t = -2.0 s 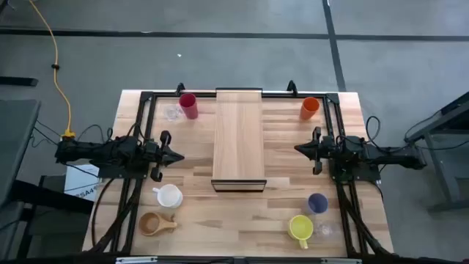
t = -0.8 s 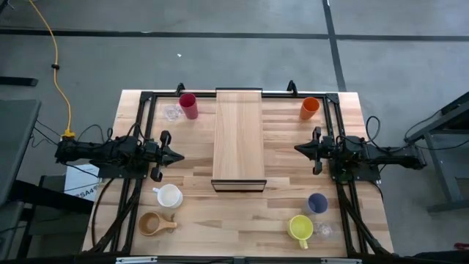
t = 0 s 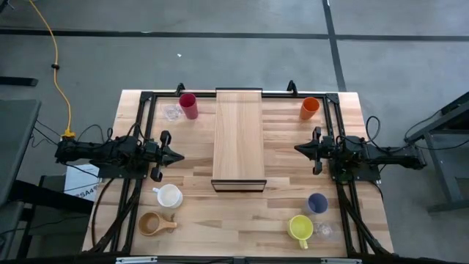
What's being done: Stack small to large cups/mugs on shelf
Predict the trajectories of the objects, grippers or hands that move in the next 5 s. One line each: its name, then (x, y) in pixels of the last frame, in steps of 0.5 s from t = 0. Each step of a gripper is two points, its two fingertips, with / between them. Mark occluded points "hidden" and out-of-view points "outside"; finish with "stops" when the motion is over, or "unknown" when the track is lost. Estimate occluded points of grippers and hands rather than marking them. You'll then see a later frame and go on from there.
robot's left gripper: (184, 159)/(184, 159) (184, 159)/(184, 159) (184, 159)/(184, 159) (184, 159)/(184, 159) (184, 159)/(184, 159) (184, 159)/(184, 159) (183, 158)/(183, 158) (172, 143)/(172, 143) (181, 122)/(181, 124) (186, 113)/(187, 116) (186, 116)/(188, 122)
robot's right gripper: (294, 148)/(294, 148) (294, 148)/(294, 148) (294, 148)/(294, 148) (294, 148)/(294, 148) (310, 132)/(310, 132) (328, 120)/(328, 120) (319, 124)/(319, 124) (314, 123)/(314, 123) (315, 122)/(315, 122) (315, 121)/(315, 121) (316, 116)/(316, 116)

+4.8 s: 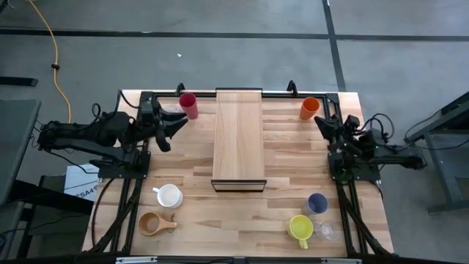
magenta plastic cup: (188, 106) (188, 106) (188, 106) (188, 106) (188, 106) (188, 106) (189, 104) (190, 90) (194, 68) (203, 97) (211, 126)
robot's left gripper: (187, 114)/(188, 119) (184, 115)/(186, 121) (186, 107)/(191, 108) (182, 96)/(189, 96) (177, 97)/(184, 97) (180, 101)/(186, 101) (181, 100)/(182, 100) (182, 86)/(182, 86) (187, 64)/(187, 64) (207, 86)/(207, 86) (200, 119)/(200, 119)
robot's right gripper: (313, 118)/(313, 118) (315, 116)/(315, 116) (305, 121)/(305, 120) (300, 124)/(301, 122) stops

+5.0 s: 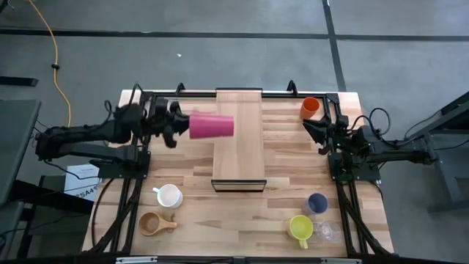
magenta plastic cup: (211, 126) (209, 130) (207, 133) (205, 136) (205, 136) (205, 136) (207, 130) (215, 116) (215, 98) (219, 92) (221, 93)
robot's left gripper: (200, 119)/(200, 119) (198, 123)/(198, 123) (198, 125)/(198, 125) (196, 127)/(196, 127) (196, 128)/(196, 128) (196, 130)/(196, 130) (198, 125)/(198, 125) (200, 115)/(200, 115) (203, 87)/(203, 87) (214, 89)/(214, 89) (212, 87)/(213, 87)
robot's right gripper: (301, 123)/(302, 120) (289, 125)/(289, 120) (288, 129)/(288, 129) (286, 129)/(286, 129) (283, 130)/(283, 130) stops

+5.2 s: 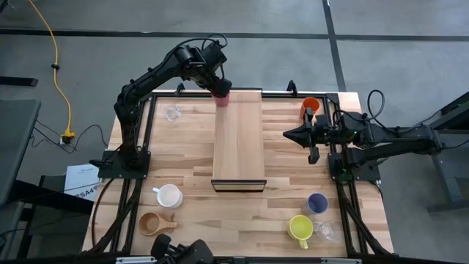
robot's left gripper: (212, 87)/(214, 87) (213, 84)/(219, 87) (217, 80)/(223, 83) (218, 67)/(223, 71) (216, 117)/(217, 119) (186, 133)/(186, 133) (180, 128)/(180, 129) stops
robot's right gripper: (283, 134)/(283, 134) (283, 134)/(283, 134) (283, 134)/(283, 134) (283, 134)/(283, 134) (283, 134)/(283, 134) (283, 133)/(283, 133) (283, 133)/(283, 133) (283, 133)/(283, 133) (296, 165)/(297, 159) (324, 198)/(325, 189) (320, 202)/(322, 193)

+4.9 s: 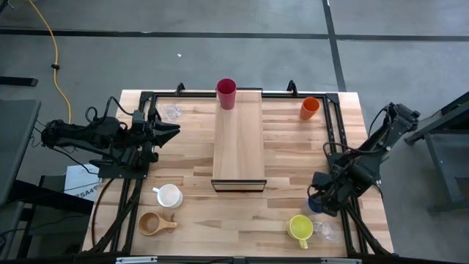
lavender-blue plastic cup: (315, 205) (310, 182) (305, 160) (300, 138) (287, 137) (278, 136) (273, 126) (270, 104) (263, 96) (256, 98) (255, 96)
robot's left gripper: (181, 127)/(181, 130) (181, 125)/(181, 128) (181, 125)/(181, 128) (181, 125)/(181, 128) (192, 128)/(192, 131) stops
robot's right gripper: (322, 200)/(324, 191) (320, 199)/(322, 193) (325, 174)/(325, 174) (313, 131)/(313, 131) (296, 130)/(296, 130) (285, 127)/(285, 127) (285, 127)/(285, 127) (286, 91)/(286, 91) (272, 92)/(272, 92) (265, 94)/(265, 94) (264, 92)/(266, 91)

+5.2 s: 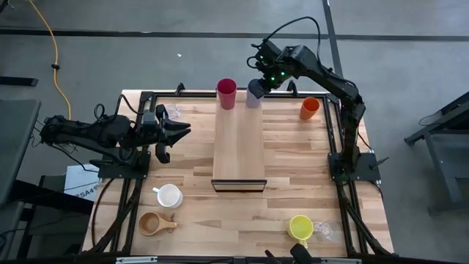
robot's right gripper: (261, 91)/(265, 88) (253, 84)/(257, 81) (261, 79)/(266, 75) (281, 121)/(283, 116) (284, 134)/(284, 128) stops

